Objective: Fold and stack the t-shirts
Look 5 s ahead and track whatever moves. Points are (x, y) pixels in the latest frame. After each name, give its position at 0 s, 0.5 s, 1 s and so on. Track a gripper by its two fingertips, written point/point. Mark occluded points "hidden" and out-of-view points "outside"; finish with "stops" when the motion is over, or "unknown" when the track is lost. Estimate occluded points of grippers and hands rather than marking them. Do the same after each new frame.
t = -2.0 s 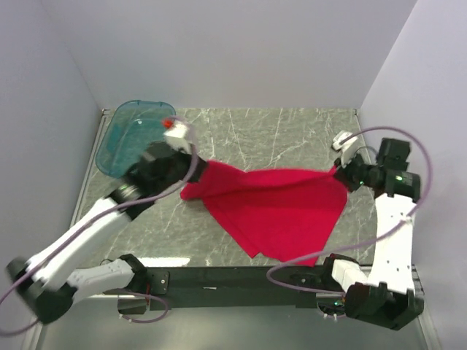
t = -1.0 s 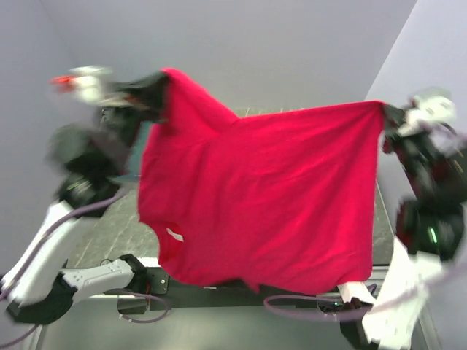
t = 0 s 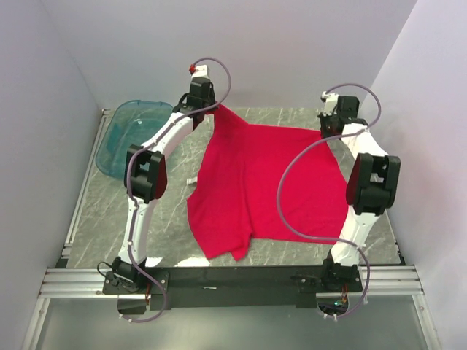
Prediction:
robot's left gripper: (213, 103)/(213, 103) (215, 112)/(215, 112) (212, 112)/(212, 112) (213, 114)/(213, 114) (213, 118)/(213, 118) (213, 122)/(213, 122) (213, 121)/(213, 121) (219, 109)/(219, 109) (219, 105)/(219, 105) (208, 105)/(221, 102) (200, 129)/(214, 126)
robot's right gripper: (321, 136)/(321, 136) (317, 140)/(317, 140) (319, 137)/(319, 137) (297, 166)/(300, 164) (302, 155)/(309, 152) (300, 165)/(304, 164) (306, 159)/(306, 159) (327, 124)/(328, 124) (321, 131)/(325, 132) (311, 133)/(315, 133) (308, 155)/(313, 154)

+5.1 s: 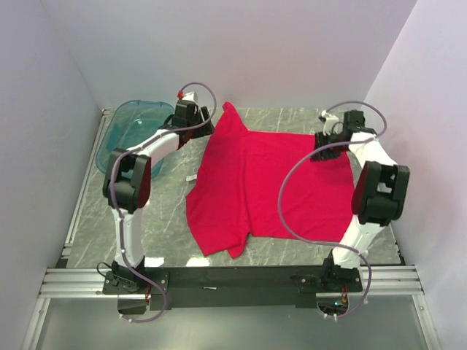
red t-shirt: (269, 186) (266, 189) (263, 192) (259, 195) (257, 196) (256, 197) (255, 197) (255, 199) (258, 202) (265, 208) (266, 209)
robot's left gripper: (200, 132)/(214, 129) (186, 177)/(202, 174) (195, 188)/(200, 187) (178, 205)/(178, 205) (178, 211)/(178, 211) (181, 215)/(181, 215) (181, 214)/(181, 214) (182, 216)/(182, 216) (184, 219)/(184, 219) (179, 216)/(188, 212) (195, 151)/(206, 147)
robot's right gripper: (311, 161)/(316, 160) (334, 208)/(339, 205) (340, 217)/(346, 215) (349, 223)/(355, 221) (351, 224)/(358, 223) (351, 232)/(351, 232) (347, 230)/(359, 228) (345, 232)/(351, 232) (368, 247)/(368, 247) (369, 239)/(378, 239) (342, 184)/(349, 183)

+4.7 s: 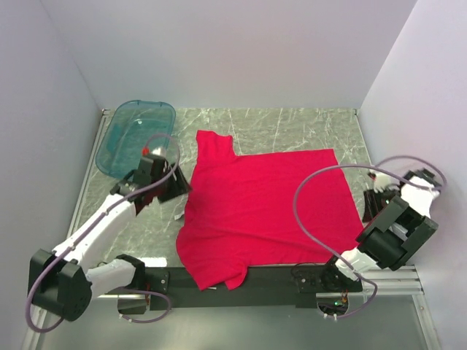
red t-shirt: (266, 209) (266, 209) (266, 209) (266, 209) (266, 209) (266, 209) (266, 209) (266, 209) (266, 207) (264, 198) (258, 180)
robot's left gripper: (177, 195)/(191, 189) (200, 142)/(210, 139) (191, 131)/(198, 130) (197, 132)/(202, 131) (200, 133)/(200, 133) (200, 133)/(200, 133) (202, 133)/(202, 133) (203, 133)/(203, 133) (203, 132)/(203, 132) (199, 99)/(199, 99) (168, 49)/(168, 49)
robot's right gripper: (362, 221)/(371, 219) (335, 176)/(341, 175) (333, 169)/(339, 170) (331, 170)/(337, 171) (331, 169)/(337, 170) (331, 151)/(339, 152) (327, 152)/(333, 153) (330, 151)/(330, 151) (328, 153)/(328, 153) (334, 133)/(334, 133) (388, 66)/(388, 66)

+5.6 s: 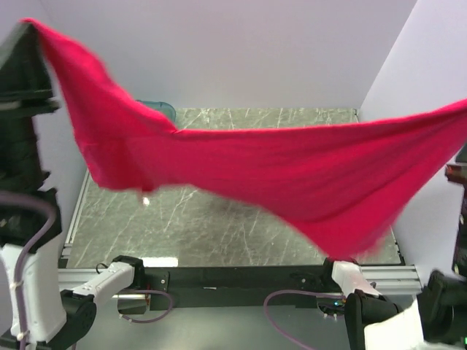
red t-shirt: (252, 157) (243, 199) (242, 213) (247, 205) (250, 202) (250, 196) (250, 196) (250, 198) (250, 199) stops
robot's left gripper: (31, 17)/(31, 17) (164, 75)/(164, 75) (207, 122)/(207, 122) (201, 114)/(201, 114) (198, 111)/(198, 111) (190, 100)/(190, 100) (193, 101)/(193, 101) (193, 112)/(193, 112) (190, 118)/(190, 118) (186, 123)/(186, 123) (183, 129)/(183, 129)
robot's right gripper: outside (360, 131)/(360, 131) (337, 153)/(337, 153) (340, 133)/(340, 133) (338, 134)/(338, 134) (334, 137)/(334, 137) (332, 140)/(332, 140) (335, 141)/(335, 141) (338, 145)/(338, 145) (341, 150)/(341, 150) (344, 150)/(344, 150)

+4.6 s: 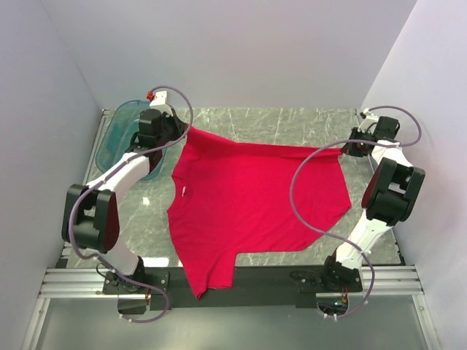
red t-shirt: (250, 201) (250, 202) (250, 203) (250, 204) (250, 205) (250, 206) (250, 208) stops
robot's left gripper: (186, 124)/(186, 124) (183, 130)/(183, 130) (181, 134)/(181, 134) (182, 138)/(182, 138) (182, 143)/(182, 143) (182, 144)/(182, 144) (182, 149)/(182, 149) (183, 155)/(183, 155) (184, 159)/(184, 159) (170, 162)/(186, 158) (194, 163)/(208, 161)
robot's right gripper: (342, 150)/(342, 150) (344, 150)/(344, 150) (343, 151)/(343, 151) (343, 151)/(343, 151) (343, 151)/(343, 151) (343, 151)/(343, 151) (344, 160)/(354, 162) (344, 159)/(354, 162) (345, 159)/(354, 161) (344, 159)/(354, 161) (339, 162)/(348, 164)

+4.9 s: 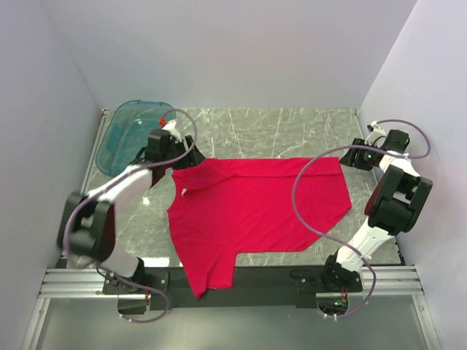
robot's left gripper: (191, 161)/(205, 158) (202, 173)/(214, 172) (202, 174)/(212, 174) (202, 172)/(211, 172) (204, 174)/(210, 175) (208, 175)/(208, 175) (209, 170)/(209, 170) (212, 175)/(212, 175) (224, 201)/(237, 204) (199, 179)/(215, 180) (194, 179)/(207, 180)

